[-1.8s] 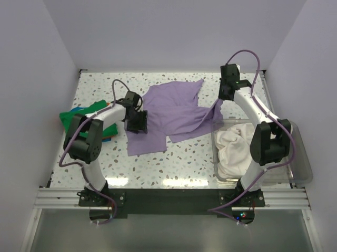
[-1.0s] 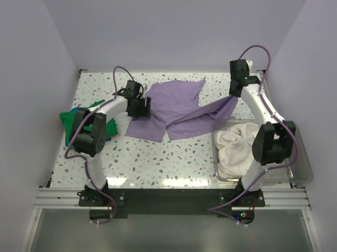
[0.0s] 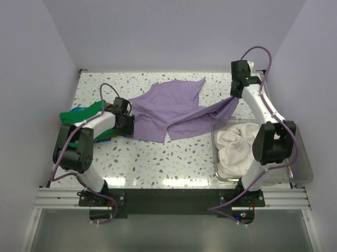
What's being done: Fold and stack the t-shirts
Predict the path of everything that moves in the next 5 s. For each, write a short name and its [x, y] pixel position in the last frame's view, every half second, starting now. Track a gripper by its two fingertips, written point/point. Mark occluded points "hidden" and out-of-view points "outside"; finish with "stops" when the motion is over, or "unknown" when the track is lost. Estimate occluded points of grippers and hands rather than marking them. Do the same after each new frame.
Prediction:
purple t-shirt: [176, 112] [179, 101] [182, 90] [184, 80] [168, 69] [168, 94] [162, 57] [160, 68] [164, 100] [172, 132] [172, 137]
robot's left gripper: [126, 135]/[133, 135] [132, 135]/[132, 135] [135, 89]/[135, 89] [111, 35]/[111, 35] outside [108, 27]/[108, 27] [88, 0]/[88, 0] outside [90, 13]/[93, 12] [118, 68]/[125, 63] [141, 101]/[152, 98]
robot's right gripper: [240, 95]/[240, 95] [239, 98]/[239, 98] [235, 87]/[235, 87] [243, 48]/[243, 48] [268, 26]/[268, 26] [235, 40]/[235, 40] [248, 24]/[248, 24] [287, 7]/[287, 7] [237, 21]/[237, 21] [215, 75]/[231, 77] [211, 80]/[227, 81]

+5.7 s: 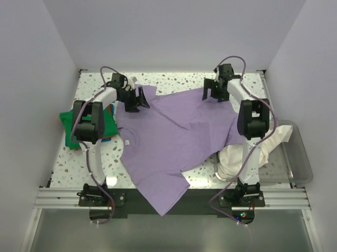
purple t-shirt: [171, 137] [170, 128] [168, 120] [168, 120] [168, 119] [169, 115] [169, 110] stops
robot's left gripper: [139, 111]/[149, 107] [138, 97]/[148, 93] [136, 92]/[146, 89] [136, 87]/[148, 84] [135, 114]/[146, 110] [136, 105]/[145, 100] [136, 95]/[146, 92] [128, 81]/[141, 80] [123, 141]/[134, 139] [122, 157]/[129, 155] [124, 163]/[130, 160]
robot's right gripper: [203, 99]/[217, 101] [201, 93]/[216, 95] [199, 89]/[212, 92] [200, 84]/[215, 88] [199, 104]/[213, 107] [199, 101]/[213, 104] [198, 93]/[212, 96] [197, 88]/[211, 92] [204, 72]/[219, 78] [206, 95]/[221, 101] [208, 98]/[224, 103]

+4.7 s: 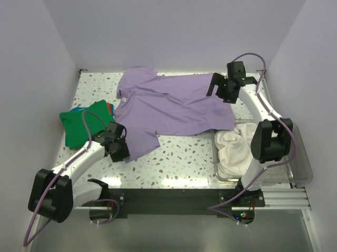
robot's left gripper: [123, 159]/[129, 157] [126, 162]/[130, 160] [129, 161]/[129, 161] [131, 160]/[131, 160] [131, 159]/[131, 159] [129, 150]/[129, 150] [127, 155]/[127, 155] stops
robot's right gripper: [207, 95]/[223, 101] [208, 100]/[224, 105] [218, 117]/[233, 121] [223, 128]/[234, 132] [227, 129]/[231, 130] [232, 131]/[232, 131] [234, 133]/[234, 133] [230, 127]/[235, 129] [229, 130]/[233, 132] [231, 131]/[231, 131] [235, 131]/[235, 131]

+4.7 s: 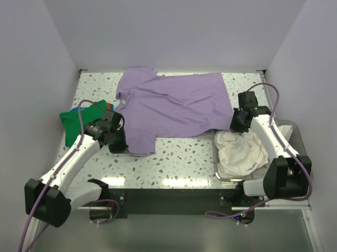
purple t-shirt: [170, 108] [171, 109] [172, 109] [171, 107] [172, 104] [172, 102] stops
robot's left gripper: [128, 152]/[128, 152] [132, 156]/[132, 156] [136, 150]/[136, 150] [135, 121]/[135, 121] [136, 101]/[136, 101] [135, 89]/[135, 89] [136, 84]/[136, 84] [130, 80]/[130, 80] [126, 84]/[137, 81] [124, 114]/[135, 111] [125, 123]/[136, 120]
robot's right gripper: [233, 131]/[233, 131] [237, 128]/[237, 128] [240, 126]/[240, 126] [233, 111]/[233, 111] [228, 104]/[228, 104] [230, 98]/[230, 98] [229, 100]/[229, 100] [230, 99]/[230, 99] [222, 99]/[235, 102] [231, 109]/[242, 112] [230, 116]/[236, 117]

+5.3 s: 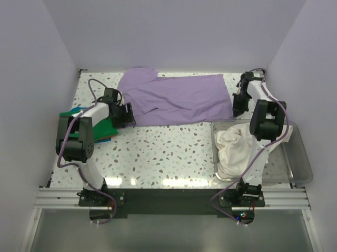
robot's left gripper: [125, 126]/[136, 123] [123, 125]/[134, 122] [124, 120]/[135, 117] [127, 113]/[138, 111] [128, 113]/[139, 110] [129, 113]/[140, 110] [130, 111]/[141, 107] [129, 113]/[141, 109] [128, 119]/[139, 116] [127, 119]/[139, 115] [130, 109]/[142, 106]
robot's right gripper: [234, 117]/[234, 117] [241, 117]/[241, 117] [238, 114]/[247, 115] [230, 99]/[241, 104] [227, 95]/[233, 98] [225, 97]/[229, 98] [226, 98]/[231, 99] [229, 99]/[229, 99] [232, 99]/[232, 99] [236, 101]/[236, 101] [231, 99]/[242, 101]

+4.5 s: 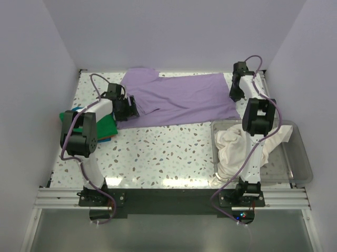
purple t-shirt: [174, 99] [174, 99] [174, 99] [174, 99] [174, 99] [174, 99] [174, 99] [174, 99] [175, 101] [176, 103] [177, 107]
robot's left gripper: [127, 119]/[139, 115] [131, 108]/[143, 105] [143, 113]/[151, 111] [145, 113]/[150, 112] [150, 105]/[150, 105] [155, 101]/[155, 101] [161, 99]/[161, 99] [159, 94]/[168, 93] [136, 106]/[146, 104] [135, 118]/[146, 116] [136, 123]/[148, 121]
robot's right gripper: [236, 101]/[236, 101] [231, 99]/[241, 101] [218, 108]/[227, 110] [218, 110]/[227, 112] [218, 111]/[227, 113] [217, 114]/[226, 116] [217, 114]/[226, 116] [216, 112]/[228, 115] [216, 111]/[227, 113] [221, 115]/[233, 117] [225, 120]/[237, 122]

